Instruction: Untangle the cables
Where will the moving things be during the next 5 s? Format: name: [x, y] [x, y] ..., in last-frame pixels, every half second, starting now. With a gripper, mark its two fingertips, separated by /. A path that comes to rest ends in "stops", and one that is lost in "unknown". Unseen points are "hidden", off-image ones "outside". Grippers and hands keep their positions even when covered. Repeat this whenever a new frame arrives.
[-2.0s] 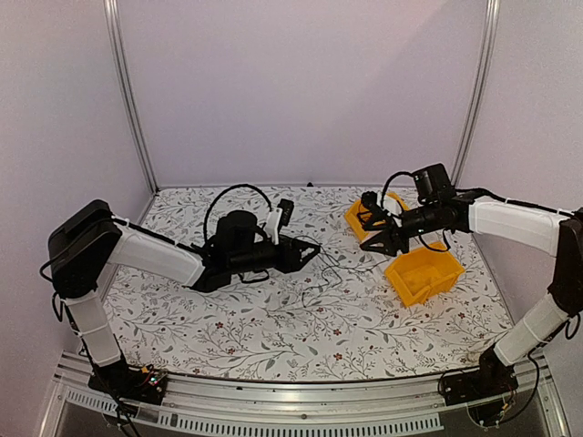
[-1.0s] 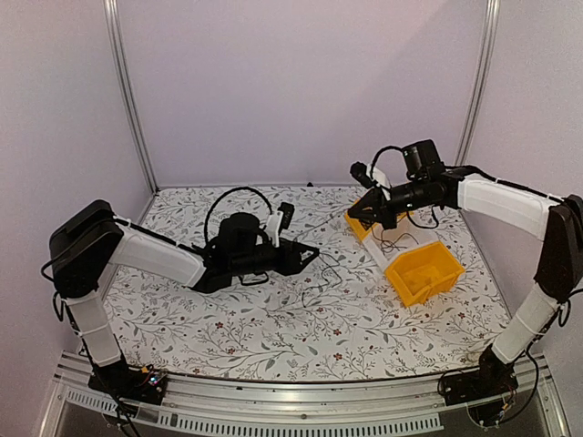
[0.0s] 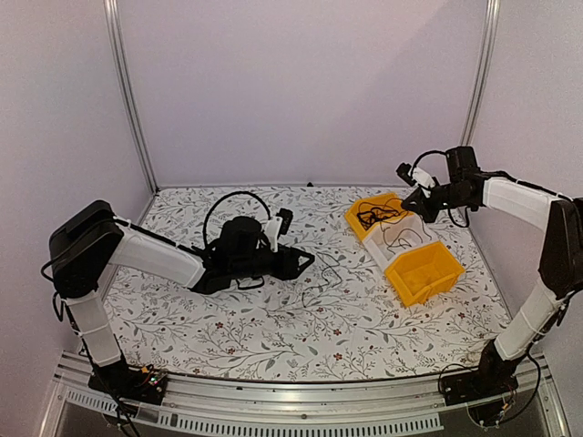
thin black cable: [401, 229] [395, 238] stops
thin black cable: [324, 278] [324, 278] [324, 278] [324, 278] [324, 278] [324, 277] [330, 258] [344, 207] [382, 190] [407, 214] [406, 189]
robot's left gripper: [300, 256]/[314, 260] [299, 256]/[313, 260] [297, 255]/[311, 259] [289, 264]/[303, 268] [283, 270]/[297, 274] [283, 267]/[297, 271] [289, 257]/[304, 261] [311, 257]/[323, 261] [302, 266]/[314, 270] [301, 256]/[314, 260] [301, 255]/[314, 259]
robot's right gripper: [402, 206]/[403, 205] [403, 230]/[403, 230] [407, 228]/[413, 213] [354, 247]/[357, 231] [323, 259]/[327, 247] [318, 262]/[320, 257] [317, 236]/[317, 236] [325, 192]/[325, 191] [401, 156]/[401, 156] [408, 191]/[408, 191] [409, 165]/[409, 164]

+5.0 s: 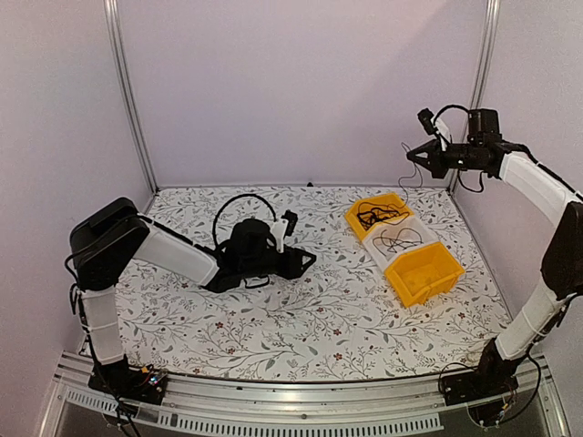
thin black cable: [406, 183] [403, 173] [405, 207] [405, 234] [401, 241] [403, 242] [403, 242] [403, 242] [403, 244] [401, 244] [398, 245]
robot's left gripper: [302, 255]/[314, 258] [300, 254]/[313, 258] [301, 254]/[314, 258] [300, 255]/[313, 259] [300, 258]/[313, 261] [297, 258]/[311, 263] [293, 259]/[306, 264] [292, 260]/[306, 264] [290, 264]/[304, 268] stops
robot's right gripper: [409, 157]/[409, 157] [409, 162]/[409, 162] [417, 192]/[417, 192] [410, 217]/[410, 217] [402, 240]/[404, 237] [405, 220]/[415, 208] [422, 237]/[429, 230] [418, 239]/[426, 234] [415, 243]/[418, 241] [408, 235]/[408, 235] [390, 244]/[391, 244]

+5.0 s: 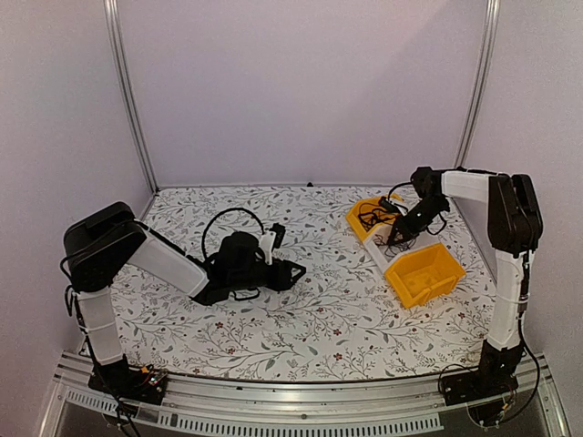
long white cable: [312, 266] [312, 266] [312, 266] [312, 266] [307, 259] [301, 251] [331, 164] [348, 185] [331, 192] [331, 168] [347, 160]
robot's left gripper: [291, 267]/[304, 270] [289, 268]/[302, 271] [269, 254]/[283, 258] [259, 269]/[275, 269] [259, 271]/[274, 270] [279, 264]/[294, 263] [286, 260]/[299, 259] [258, 262]/[273, 263] [289, 248]/[306, 264] [327, 241]/[340, 251] [306, 245]/[313, 246]
robot's right gripper: [390, 243]/[391, 243] [397, 237]/[405, 233] [396, 234]/[404, 226] [317, 264]/[322, 253] [297, 270]/[298, 269] [289, 222]/[289, 222] [326, 78]/[326, 78] [348, 81]/[348, 81] [325, 132]/[325, 131] [317, 124]/[317, 124] [402, 2]/[402, 2]

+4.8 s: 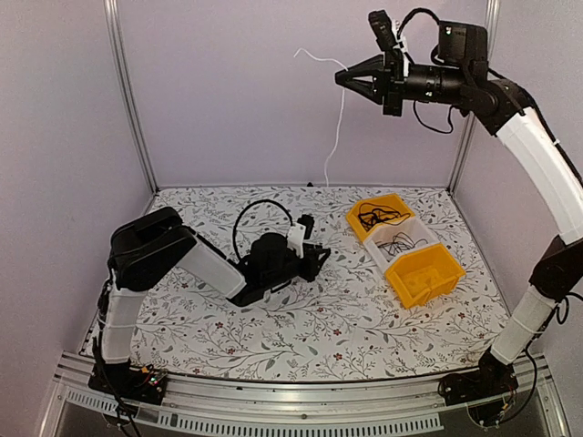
long white cable: [331, 155] [367, 166] [402, 177] [422, 198] [427, 223] [428, 247] [427, 269] [425, 276] stops
robot's left gripper: [321, 248]/[328, 251] [295, 252]/[306, 254] [289, 235]/[302, 237] [286, 237]/[300, 239] [285, 234]/[299, 236] [285, 234]/[298, 235] [282, 241]/[295, 242] [278, 243]/[291, 244] [272, 247]/[285, 248] stops
robot's right gripper: [338, 79]/[338, 78] [418, 9]/[418, 8] [416, 130]/[416, 129] [438, 150]/[438, 150] [451, 174]/[451, 174] [447, 203]/[448, 203] [443, 231]/[443, 231] [435, 259]/[435, 259] [431, 268]/[431, 267] [439, 253]/[439, 253] [438, 268]/[438, 268]

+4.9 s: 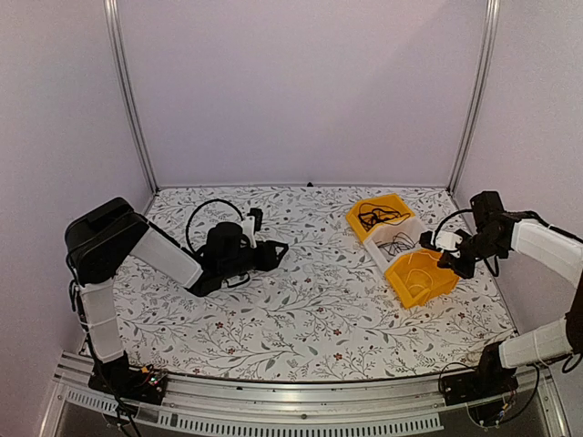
short white cable: [324, 268] [324, 268] [324, 268] [324, 268] [324, 268] [323, 263] [321, 249] [324, 231] [321, 230] [311, 211] [298, 185]
robot's left gripper: [273, 247]/[286, 247] [273, 248]/[286, 248] [279, 246]/[292, 247] [283, 262]/[296, 264] [295, 267]/[307, 268] [309, 268]/[312, 268] [307, 211]/[308, 211] [308, 204]/[309, 204] [316, 205]/[317, 205] [322, 202]/[322, 202] [325, 188]/[326, 188]
robot's right gripper: [439, 264]/[439, 264] [434, 275]/[436, 266] [435, 232]/[441, 211] [364, 239]/[367, 225] [336, 270]/[339, 257] [337, 267]/[342, 253] [349, 199]/[360, 182] [330, 195]/[336, 177] [321, 207]/[323, 198] [315, 217]/[317, 208] [312, 221]/[313, 216]

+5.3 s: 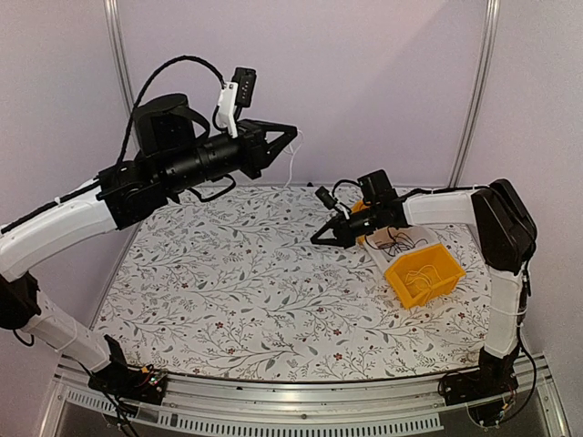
short white cable: [290, 168] [303, 165] [297, 176] [313, 189] [307, 202] [291, 208] [345, 211] [370, 175] [392, 208] [424, 255] [423, 270]
robot's left gripper: [296, 132]/[296, 132] [284, 124]/[284, 125] [294, 143]/[295, 143] [302, 150]/[302, 150] [308, 156]/[308, 156] [263, 140]/[263, 140] [250, 173]/[252, 174] [278, 200]/[283, 202] [285, 212]/[291, 214] [289, 217]/[295, 219] [289, 219]/[296, 221]
robot's right gripper: [312, 242]/[312, 242] [313, 252]/[314, 249] [324, 243]/[323, 233] [329, 239]/[323, 226] [319, 233]/[319, 233] [320, 229]/[320, 229] [352, 194]/[352, 194] [376, 162]/[376, 162] [410, 201]/[410, 201] [438, 242]/[438, 241] [433, 268]/[433, 267]

